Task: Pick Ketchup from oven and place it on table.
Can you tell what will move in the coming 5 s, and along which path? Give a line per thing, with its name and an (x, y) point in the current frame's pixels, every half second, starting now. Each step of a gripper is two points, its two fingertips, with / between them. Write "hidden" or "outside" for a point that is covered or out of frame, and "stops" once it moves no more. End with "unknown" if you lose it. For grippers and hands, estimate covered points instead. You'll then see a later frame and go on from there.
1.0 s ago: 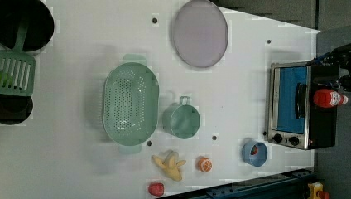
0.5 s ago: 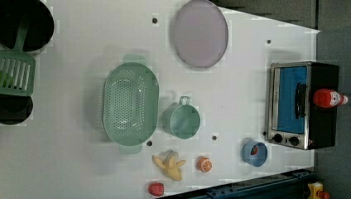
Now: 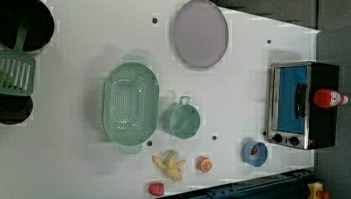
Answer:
red ketchup bottle: (329, 98) (329, 98) (329, 99) (330, 99) (332, 98) (345, 91) (328, 63) (276, 79) (250, 104) (228, 101) (228, 101)
robot gripper: outside (346, 85)/(332, 106) (341, 87)/(332, 107) (335, 88)/(332, 108) (331, 89)/(332, 108) outside (315, 60)/(332, 73) (267, 75)/(282, 92) (241, 100)/(255, 115) (230, 91)/(242, 109) (249, 82)/(264, 102)

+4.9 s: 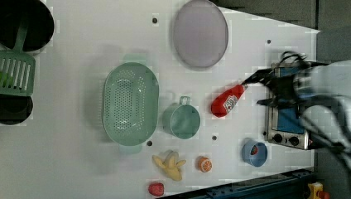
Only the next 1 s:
robot gripper: (242, 83)/(257, 102) (273, 78)/(288, 100) (304, 73)/(319, 99)

